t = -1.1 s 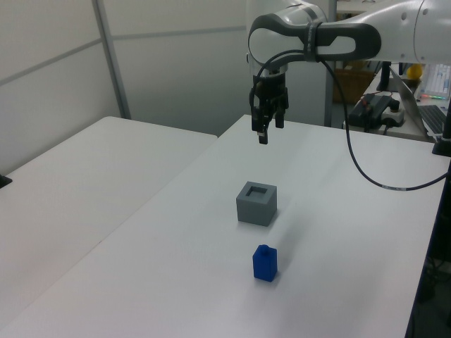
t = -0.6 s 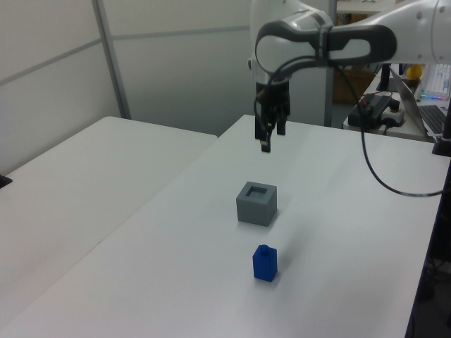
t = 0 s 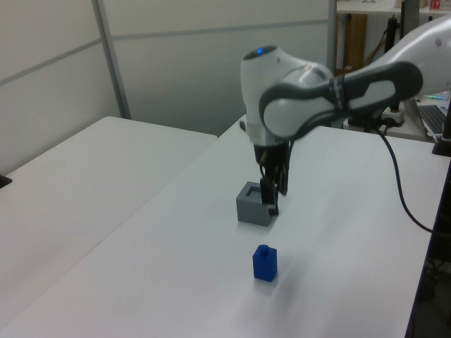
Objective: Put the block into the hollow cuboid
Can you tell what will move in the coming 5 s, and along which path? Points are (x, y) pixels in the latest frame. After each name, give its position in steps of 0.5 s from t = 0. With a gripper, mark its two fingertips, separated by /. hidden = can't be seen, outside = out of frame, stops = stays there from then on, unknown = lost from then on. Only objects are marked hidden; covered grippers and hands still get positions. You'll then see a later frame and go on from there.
blue block: (265, 263) (265, 263) (265, 262) (258, 244) (248, 200) (258, 176) (259, 180) (257, 184) (254, 189) stops
gripper: (282, 193)/(274, 214) (280, 224)/(274, 247) (272, 243)/(266, 268) (264, 248)/(261, 262) (249, 184)/(242, 195) (266, 168)/(260, 177) (264, 171)/(258, 180) (264, 173)/(256, 186) (257, 158)/(247, 174) (268, 139)/(257, 153) (275, 136)/(264, 149)

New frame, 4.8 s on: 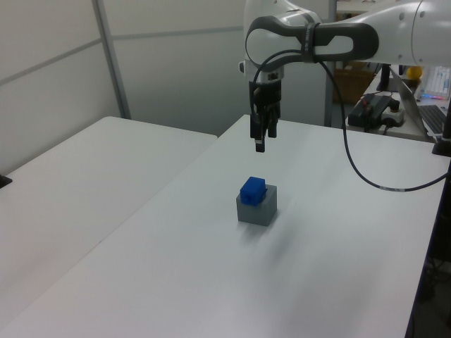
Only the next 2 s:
gripper: (273, 138)/(261, 152) (276, 132)/(264, 146) (284, 127)/(271, 140) (291, 123)/(278, 136) (292, 123)/(278, 136)

